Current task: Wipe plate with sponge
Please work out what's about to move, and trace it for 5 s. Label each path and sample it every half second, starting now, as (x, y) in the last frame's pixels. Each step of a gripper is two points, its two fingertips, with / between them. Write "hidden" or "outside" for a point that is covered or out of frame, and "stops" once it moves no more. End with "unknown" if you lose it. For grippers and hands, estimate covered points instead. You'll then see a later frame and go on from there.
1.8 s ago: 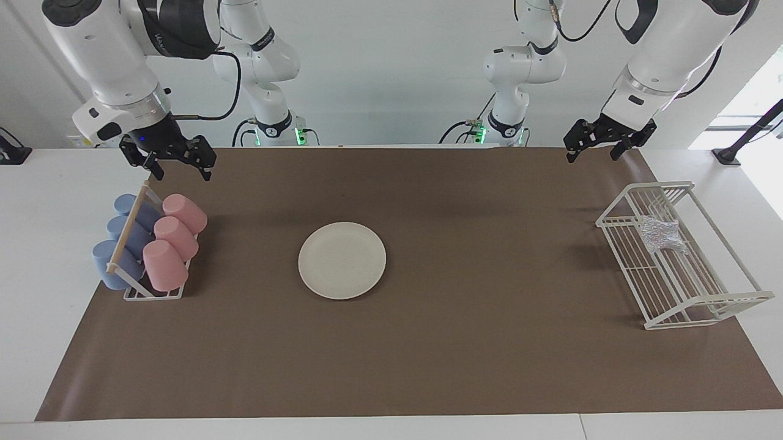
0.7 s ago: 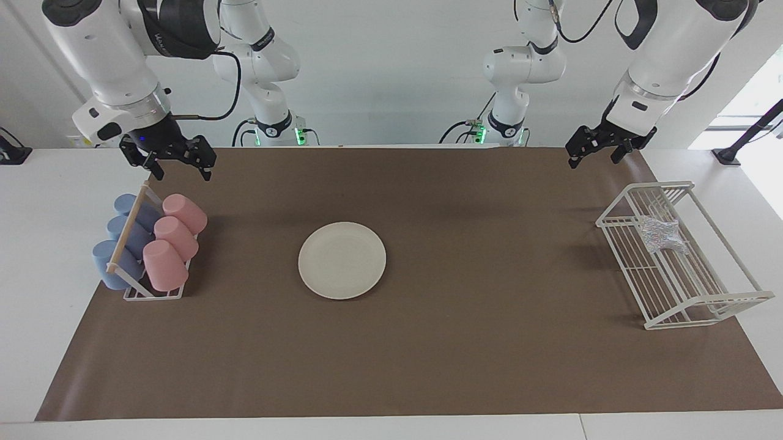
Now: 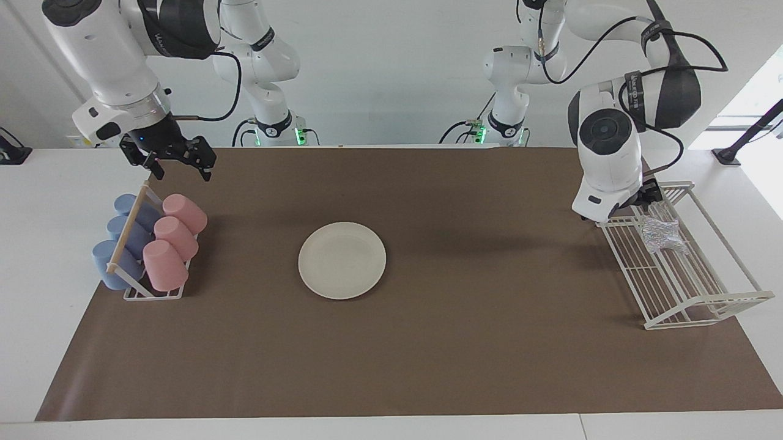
silver mesh sponge: (661, 233) (661, 233) (662, 235) (663, 234) (657, 226) (594, 215) (527, 195) (464, 174) (416, 152) (411, 148) (413, 144)
robot's left gripper: (599, 215)/(642, 203) (627, 236)/(670, 226) (637, 239)/(663, 233) (652, 235)/(654, 234) (662, 219)/(664, 218) (592, 203)/(594, 202) (535, 193)/(536, 193) (479, 171)/(480, 171) (431, 149)/(431, 149) (424, 142)/(425, 142) (426, 139)/(426, 140)
robot's right gripper: (162, 177)/(206, 178) (165, 173)/(206, 180) (169, 165)/(204, 181) (197, 149)/(218, 175) (237, 141)/(247, 173) (258, 136)/(266, 168) (271, 133)/(279, 165) (298, 130)/(303, 161) (332, 128)/(334, 158) (382, 128)/(382, 154) (409, 129)/(410, 154)

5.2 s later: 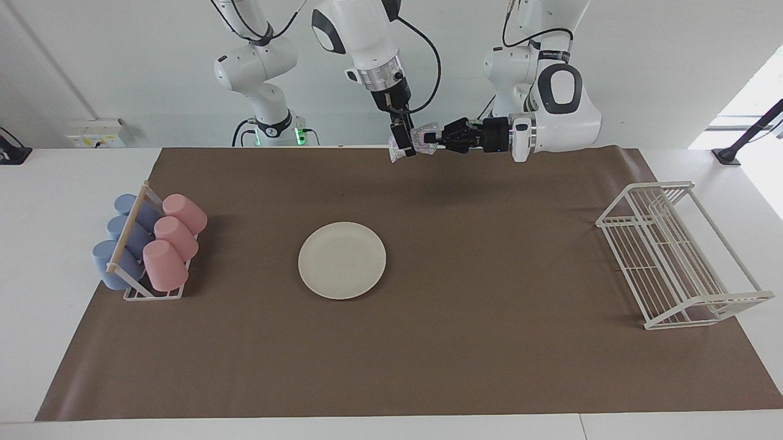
silver mesh sponge: (414, 142) (415, 142) (415, 141) (414, 142) (389, 177) (351, 239) (347, 250) (336, 254) (346, 250) (359, 244) (347, 251)
robot's left gripper: (426, 139)/(427, 140) (428, 137)/(428, 138) (428, 136)/(428, 137) (429, 129)/(430, 138) (448, 139)/(455, 153) (476, 157)/(493, 167) (481, 160)/(502, 169) (482, 160)/(503, 169) (490, 165)/(511, 172) stops
robot's right gripper: (410, 131)/(412, 156) (408, 136)/(409, 154) (409, 144)/(409, 148) (409, 145)/(409, 148) (381, 182)/(381, 185) (344, 245)/(345, 248) (345, 253)/(347, 255) (324, 261)/(325, 263) (337, 256)/(339, 258) (354, 249)/(356, 252) (329, 260)/(331, 262)

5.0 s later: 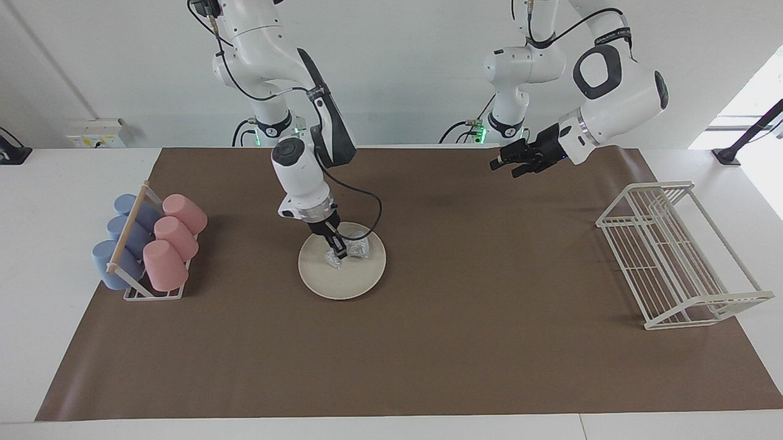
silver mesh sponge: (347, 251) (346, 251) (363, 242) (367, 237) (359, 152) (381, 133) (390, 135) (391, 137) stops
robot's left gripper: (493, 167)/(513, 174) (492, 167)/(512, 174) (492, 167)/(512, 174) (491, 167)/(511, 173) (479, 158)/(492, 168) (446, 137)/(454, 149) (422, 127)/(431, 141) (407, 130)/(416, 143) (408, 135)/(409, 136) (409, 135)/(410, 135) (423, 145)/(424, 145)
robot's right gripper: (331, 259)/(332, 262) (340, 256)/(341, 258) (356, 249)/(357, 252) (362, 224)/(364, 227) (350, 157)/(351, 160) (378, 138)/(379, 141) (385, 141)/(386, 144) (384, 141)/(385, 144) (384, 141)/(385, 144) (377, 135)/(384, 149) (323, 144)/(349, 161)

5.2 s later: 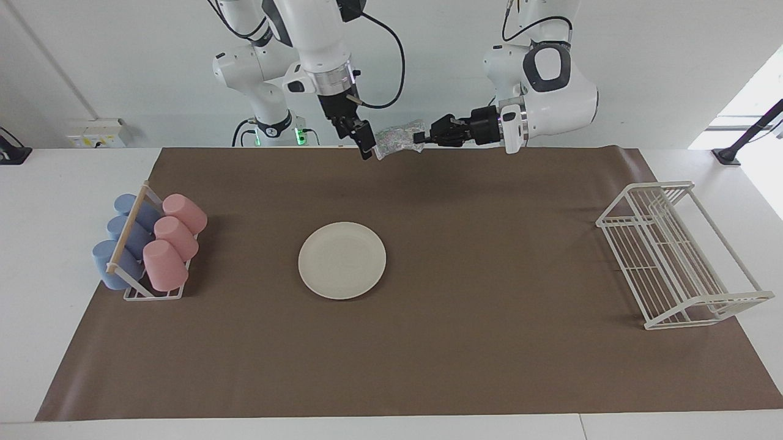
silver mesh sponge: (399, 139) (454, 173) (509, 181) (572, 187) (613, 197) (652, 218) (664, 232) (668, 237) stops
robot's left gripper: (437, 155)/(438, 156) (474, 174)/(475, 174) (531, 175)/(533, 175) (577, 175)/(579, 175) (626, 193)/(627, 192) (646, 230)/(647, 229) (656, 235)/(658, 234) (656, 238)/(658, 236) (642, 248)/(668, 225) (634, 242)/(666, 218) (600, 208)/(639, 188)
robot's right gripper: (297, 150)/(326, 165) (232, 168)/(268, 170) (214, 179)/(255, 176) (207, 185)/(249, 180) (200, 185)/(243, 180) (185, 183)/(228, 180) (179, 178)/(222, 176) stops

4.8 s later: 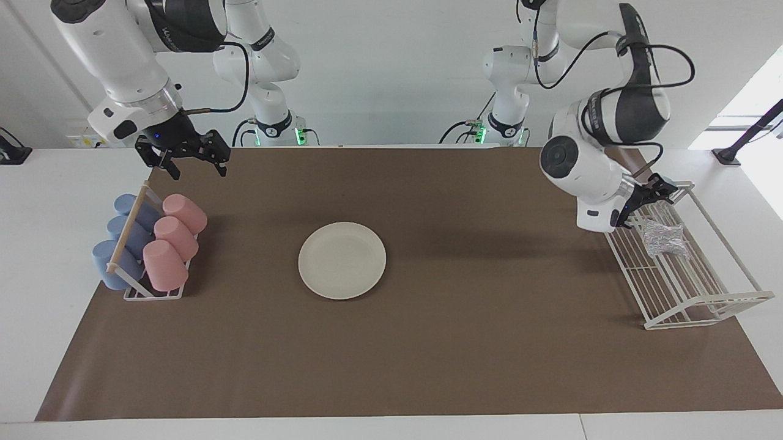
robot's left gripper: (629, 219)/(668, 195) (584, 190)/(621, 178) (561, 173)/(598, 167) (557, 170)/(595, 165) (558, 170)/(596, 165) (558, 170)/(596, 165) (558, 170)/(597, 165) stops

